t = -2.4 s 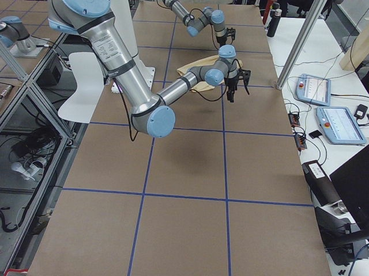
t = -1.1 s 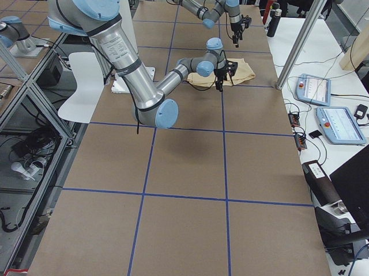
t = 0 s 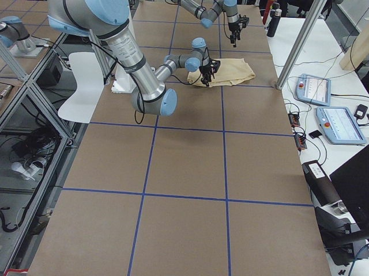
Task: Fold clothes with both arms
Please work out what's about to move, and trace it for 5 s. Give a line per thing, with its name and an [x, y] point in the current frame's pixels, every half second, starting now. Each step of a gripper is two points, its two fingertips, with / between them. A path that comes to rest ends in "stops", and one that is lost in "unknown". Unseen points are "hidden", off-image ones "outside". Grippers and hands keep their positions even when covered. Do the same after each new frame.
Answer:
pale yellow garment: [221, 72] [221, 72] [221, 72] [215, 78] [211, 81] stops
robot's right gripper: [210, 82]/[208, 86] [209, 84]/[207, 88] [208, 86]/[208, 86] [201, 90]/[201, 90] [194, 91]/[194, 92] [202, 84]/[200, 91] [213, 79]/[210, 87] [212, 82]/[210, 88] [208, 85]/[208, 90] stops

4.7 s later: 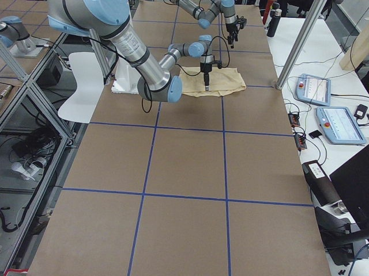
robot's right gripper: [206, 87]/[207, 91] [205, 87]/[206, 91] [205, 89]/[206, 93] [206, 89]/[208, 93] [206, 89]/[208, 93] [207, 94]/[208, 98] [210, 110]/[213, 114] [214, 94]/[217, 101] [225, 80]/[226, 89] [226, 80]/[228, 87] [221, 87]/[222, 90]

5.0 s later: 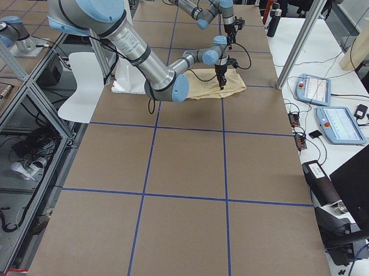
robot's left gripper: [234, 44]/[230, 50] [234, 44]/[230, 50] [234, 44]/[230, 50] [231, 44]/[228, 50] [209, 55]/[209, 60] [187, 63]/[187, 67] [182, 69]/[182, 71] [181, 69]/[181, 71] stops
robot's right gripper: [220, 87]/[222, 90] [223, 88]/[223, 89] [224, 94]/[225, 95] [222, 87]/[222, 96] [217, 90]/[213, 102] [211, 91]/[206, 103] [209, 90]/[204, 102] [208, 90]/[204, 102] [208, 90]/[204, 102] [208, 90]/[203, 101] [205, 89]/[200, 101]

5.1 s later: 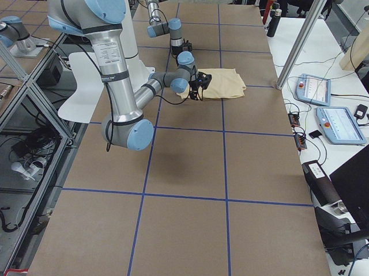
pale yellow garment: [210, 84] [210, 84] [210, 84] [210, 84] [210, 84] [210, 84] [210, 84] [210, 84] [210, 83] [201, 81] [192, 79]
robot's left gripper: [180, 72]/[180, 72] [180, 72]/[180, 72] [179, 72]/[179, 72] [179, 71]/[179, 72] [179, 71]/[179, 72] [179, 71]/[179, 72] [179, 71]/[179, 72] [179, 71]/[179, 71] [179, 71]/[179, 71] [175, 64]/[175, 64] [168, 50]/[168, 50]
robot's right gripper: [202, 88]/[196, 99] [188, 82]/[179, 90] [184, 87]/[176, 93] [184, 89]/[177, 94] [184, 90]/[178, 94] [184, 91]/[177, 96] [183, 92]/[177, 96] [181, 93]/[180, 94] [182, 91]/[182, 92] [175, 80]/[175, 80] [167, 70]/[166, 71]

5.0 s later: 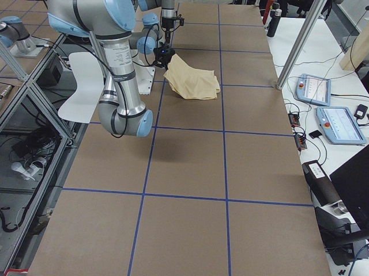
pale yellow garment: [192, 79] [195, 80] [198, 81] [201, 82] [203, 83] stops
robot's left gripper: [168, 50]/[168, 50] [179, 54]/[179, 54] [195, 58]/[195, 58] [206, 63]/[206, 63] [212, 63]/[212, 63] [214, 66]/[214, 66] [214, 63]/[214, 68] [218, 54]/[216, 60] [227, 33]/[222, 39] [226, 11]/[222, 17] outside/[217, 3]
robot's right gripper: [167, 70]/[167, 71] [184, 75]/[183, 75] [201, 78]/[201, 78] [212, 84]/[212, 84] [218, 86]/[218, 86] [221, 87]/[219, 90] [226, 80]/[219, 89] [228, 84]/[221, 93] [232, 109]/[229, 121] [229, 150]/[230, 166] [211, 186]/[214, 206]

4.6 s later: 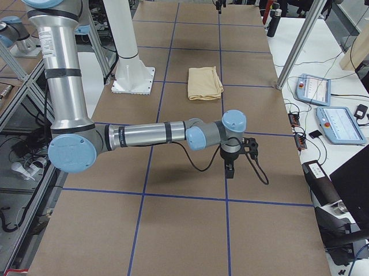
robot's left gripper: [225, 8]/[220, 15] outside/[215, 0] outside outside stops
robot's right gripper: [226, 159]/[228, 176] [208, 190]/[211, 211] [208, 191]/[211, 212] [212, 185]/[215, 206] [211, 185]/[212, 207] [209, 187]/[211, 208] stops

